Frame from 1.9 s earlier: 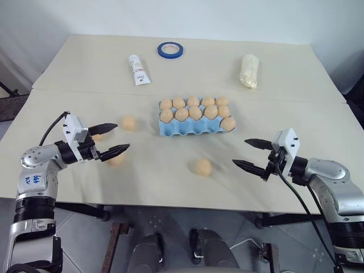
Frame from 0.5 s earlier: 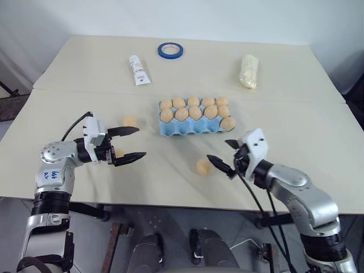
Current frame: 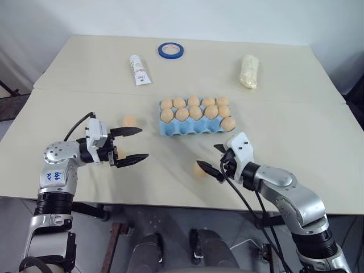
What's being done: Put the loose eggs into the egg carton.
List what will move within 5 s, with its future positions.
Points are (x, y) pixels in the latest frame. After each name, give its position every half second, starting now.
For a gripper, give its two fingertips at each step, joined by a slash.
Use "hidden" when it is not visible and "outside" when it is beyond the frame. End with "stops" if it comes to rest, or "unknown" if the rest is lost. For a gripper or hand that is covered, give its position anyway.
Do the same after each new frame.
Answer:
brown egg: (201, 169) (208, 164) (208, 167) (210, 127) (212, 119) (212, 124) (212, 124) (213, 124) (213, 125) (213, 125) (218, 125)
brown egg: (116, 157) (116, 157) (116, 157) (116, 157) (115, 157) (115, 157) (115, 157) (117, 156) (117, 156) (122, 158) (151, 130)
brown egg: hidden hidden hidden hidden hidden hidden (93, 132) (95, 132) (96, 131) (96, 131) (102, 129)
left gripper: (143, 130)/(149, 155) (142, 126)/(149, 150) (140, 123)/(149, 147) (140, 118)/(149, 143) (139, 116)/(148, 141) (127, 113)/(139, 136) (80, 116)/(109, 129) (69, 143)/(101, 148) (96, 144)/(123, 150) (116, 150)/(134, 154) (143, 124)/(162, 127)
right gripper: (213, 146)/(196, 160) (210, 156)/(193, 174) (207, 160)/(197, 170) (212, 121)/(201, 129) (214, 104)/(200, 116) (217, 104)/(203, 123) (222, 122)/(217, 147) (225, 128)/(223, 153) (224, 129)/(223, 154) (226, 130)/(224, 155) (228, 130)/(225, 155)

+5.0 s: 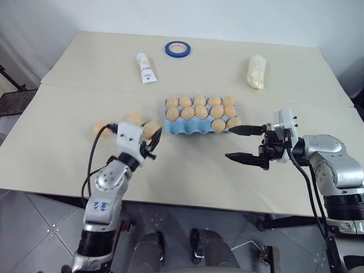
brown egg: (151, 130) (178, 119) (202, 111) (203, 121) (199, 125) stops
brown egg: (135, 120) (135, 120) (135, 120) (135, 120) (132, 122) (132, 122) (133, 122) (130, 122) (130, 121) (131, 120) (159, 115)
left gripper: (143, 124)/(162, 127) (171, 113)/(189, 118) (196, 104)/(213, 111) (198, 100)/(216, 112) (172, 121)/(188, 138) (106, 136)/(127, 150) (82, 133)/(107, 144) (108, 110)/(130, 120) (126, 110)/(145, 119) (129, 112)/(145, 118) (164, 108)/(173, 116)
right gripper: (228, 130)/(225, 155) (249, 132)/(239, 155) (265, 135)/(250, 156) (266, 133)/(251, 154) (261, 130)/(247, 150) (251, 126)/(240, 147) (245, 123)/(236, 146) (245, 126)/(235, 148) (245, 130)/(236, 151) (246, 130)/(236, 151) (252, 134)/(241, 156)

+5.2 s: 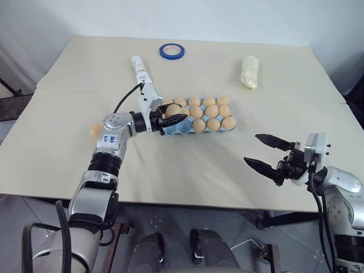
brown egg: (173, 112) (181, 115) (183, 121) (184, 125) stops
brown egg: (97, 132) (97, 132) hidden hidden (97, 132) (97, 132) (99, 128) (101, 125) (118, 117) (139, 121) (160, 126)
left gripper: (181, 106)/(188, 115) (188, 110)/(195, 119) (172, 98)/(182, 112) (137, 92)/(154, 110) (62, 124)/(89, 134) (28, 142)/(59, 147) (54, 133)/(80, 137) (80, 123)/(101, 128) (117, 110)/(133, 115) (139, 106)/(153, 116) (162, 103)/(174, 117)
right gripper: (255, 135)/(243, 158) (260, 139)/(246, 161) (258, 138)/(244, 160) (255, 135)/(242, 158) (250, 133)/(240, 155) (242, 131)/(235, 154) (243, 133)/(235, 155) (244, 134)/(236, 156) (245, 135)/(236, 157) (249, 138)/(238, 159) (253, 140)/(241, 162)

